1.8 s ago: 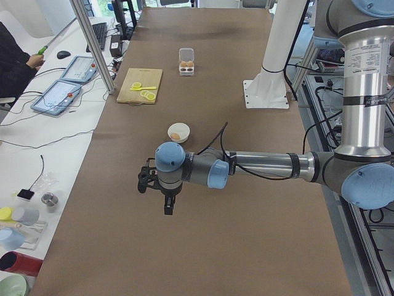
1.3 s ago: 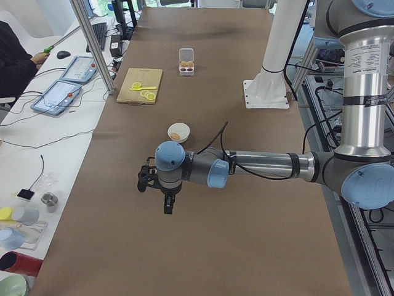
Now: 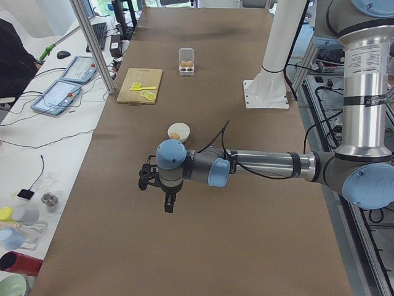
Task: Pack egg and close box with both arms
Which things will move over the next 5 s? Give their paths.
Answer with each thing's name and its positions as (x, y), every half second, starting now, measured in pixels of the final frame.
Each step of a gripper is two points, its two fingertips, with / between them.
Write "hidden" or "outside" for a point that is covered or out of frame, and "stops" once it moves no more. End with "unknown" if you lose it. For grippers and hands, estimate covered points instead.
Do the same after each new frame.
robot's left gripper: (170, 207)/(174, 186) (170, 206)/(173, 185) (164, 199)/(169, 178) (148, 172)/(155, 153) (159, 134)/(163, 117) (175, 123)/(176, 110) (178, 127)/(179, 115) (177, 134)/(179, 124) (175, 136)/(178, 126) stops

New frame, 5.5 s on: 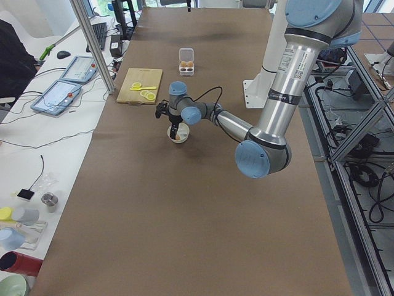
brown egg: (176, 137) (177, 137) (177, 136) (177, 136) (177, 135) (177, 135) (179, 133) (181, 130) (178, 110) (174, 89) (176, 74)
robot's left gripper: (174, 139)/(177, 129) (174, 138)/(177, 129) (175, 139)/(178, 129) (176, 139)/(178, 131) (175, 139)/(178, 131) (175, 139)/(177, 131) (175, 137)/(177, 131) (179, 134)/(181, 128) (174, 113)/(175, 106) (171, 92)/(172, 85) (180, 78)/(181, 71)

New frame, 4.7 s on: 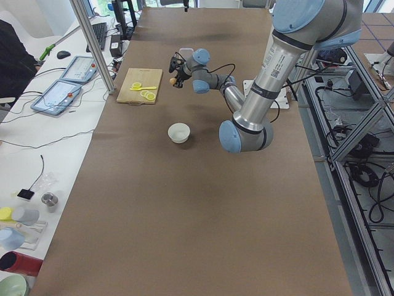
brown egg: (173, 81) (178, 70) (179, 63) (179, 60) (182, 62) (184, 63) (186, 64) (187, 66) (189, 67) stops
robot's left gripper: (174, 87)/(175, 80) (181, 74)/(182, 68) (179, 69)/(179, 63) (180, 64)/(181, 59) (182, 67)/(183, 62) (186, 68)/(187, 63) (187, 68)/(188, 63) (187, 67)/(188, 61) (186, 67)/(188, 56) (180, 64)/(182, 52) (168, 72)/(171, 61)

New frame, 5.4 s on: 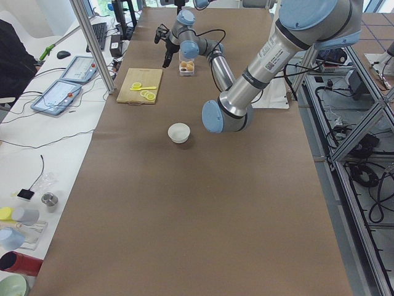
robot's left gripper: (164, 68)/(167, 56) (163, 67)/(166, 55) (163, 67)/(166, 55) (163, 68)/(166, 55) (163, 68)/(166, 56) (165, 77)/(167, 64) (156, 107)/(159, 95) (145, 133)/(153, 120) (141, 158)/(149, 144) (150, 188)/(155, 169) (167, 207)/(170, 186)
robot's right gripper: (180, 25)/(179, 22) (181, 42)/(181, 41) (183, 48)/(183, 48) (187, 55)/(187, 55) (189, 60)/(189, 60) (187, 53)/(187, 53) (180, 37)/(182, 34) (181, 22)/(181, 16) (186, 9)/(186, 3) (193, 5)/(193, 1) (197, 1)/outside

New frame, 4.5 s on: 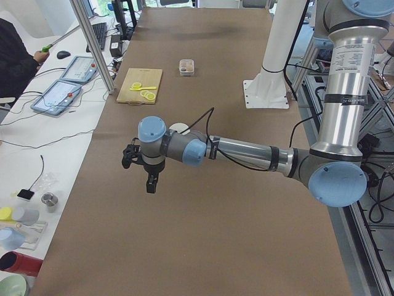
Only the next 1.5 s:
robot's left gripper: (152, 190)/(157, 171) (167, 208)/(170, 187) (166, 214)/(168, 192) (164, 212)/(166, 190)

